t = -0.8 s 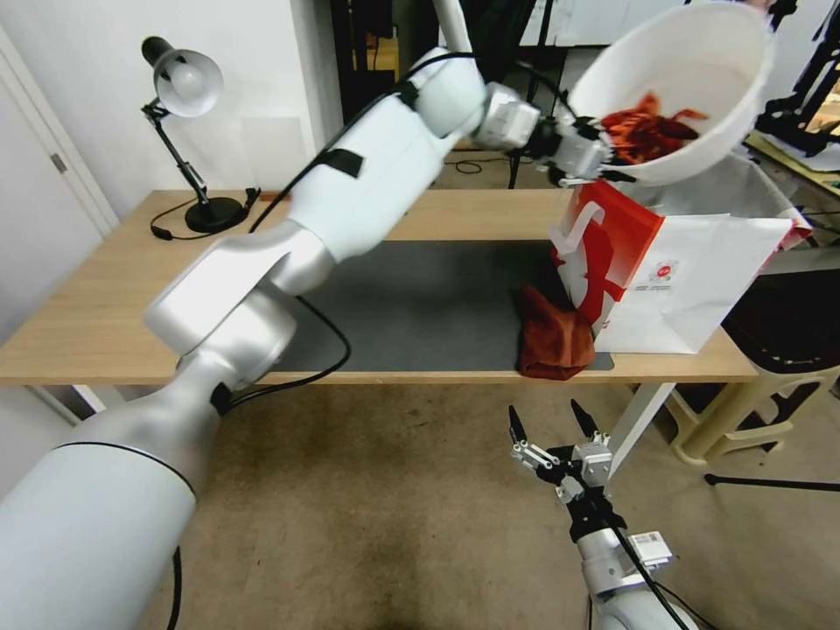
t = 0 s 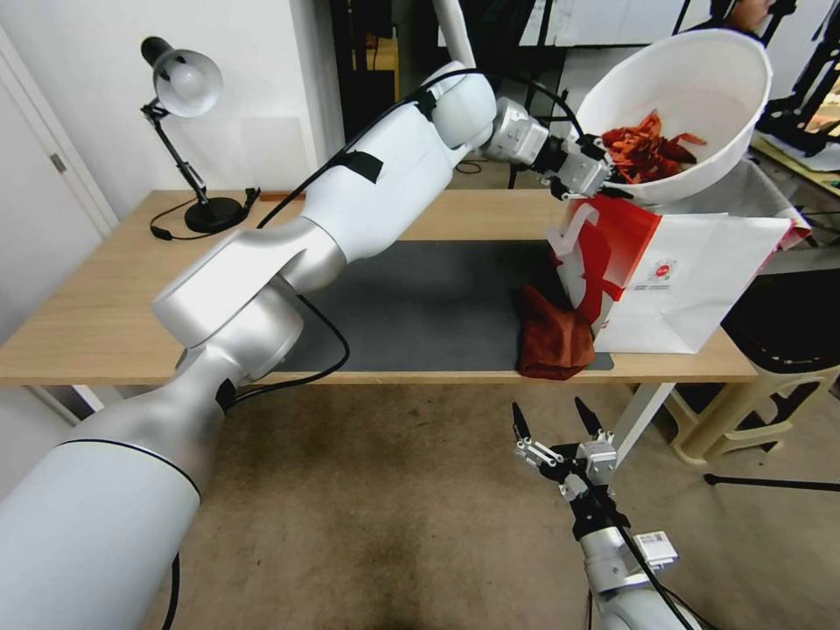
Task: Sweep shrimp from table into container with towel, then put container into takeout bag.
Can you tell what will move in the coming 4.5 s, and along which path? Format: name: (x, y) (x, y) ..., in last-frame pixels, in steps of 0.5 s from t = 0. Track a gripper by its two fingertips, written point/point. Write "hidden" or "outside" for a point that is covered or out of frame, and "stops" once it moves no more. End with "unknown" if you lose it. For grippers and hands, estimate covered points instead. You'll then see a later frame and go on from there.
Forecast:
white plastic container with shrimp: (671, 118) (661, 183) (648, 243) (646, 256) stops
robot's left gripper: (629, 194)/(629, 194) (654, 179)/(639, 201) (698, 100)/(677, 174) (575, 91)/(628, 123) (475, 163)/(532, 177) (347, 237)/(405, 248) (285, 314)/(346, 317) (267, 369)/(330, 369) (269, 385)/(331, 386) unknown
robot's right gripper: (577, 400)/(517, 405) (577, 400)/(517, 405) (573, 398)/(513, 404) (568, 398)/(508, 405) (577, 392)/(517, 397) (589, 378)/(526, 381) (598, 372)/(533, 376) (594, 379)/(528, 384) (590, 385)/(525, 390) unknown

